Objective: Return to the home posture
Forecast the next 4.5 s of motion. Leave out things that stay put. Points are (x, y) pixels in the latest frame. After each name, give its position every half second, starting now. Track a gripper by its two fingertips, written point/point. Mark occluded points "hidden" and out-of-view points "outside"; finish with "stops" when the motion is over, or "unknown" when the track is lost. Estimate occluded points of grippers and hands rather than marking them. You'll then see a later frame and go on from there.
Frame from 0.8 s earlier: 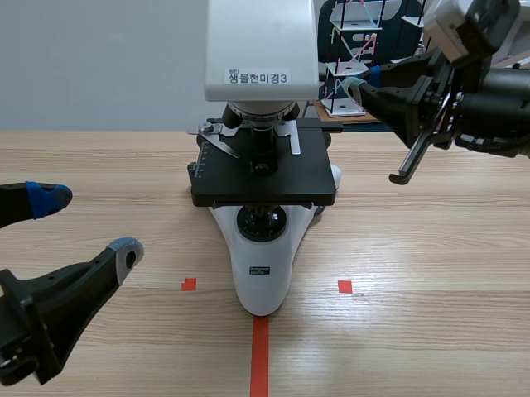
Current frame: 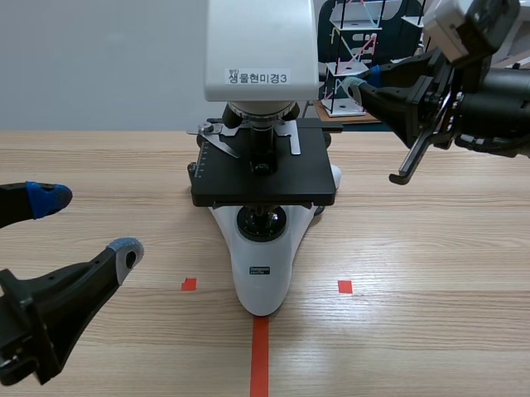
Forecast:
right gripper: (354, 79)/(344, 84) (366, 83)/(356, 88) (430, 130)/(402, 155) (489, 188)/(420, 238) (497, 197)/(416, 251) (495, 195)/(411, 248) stops

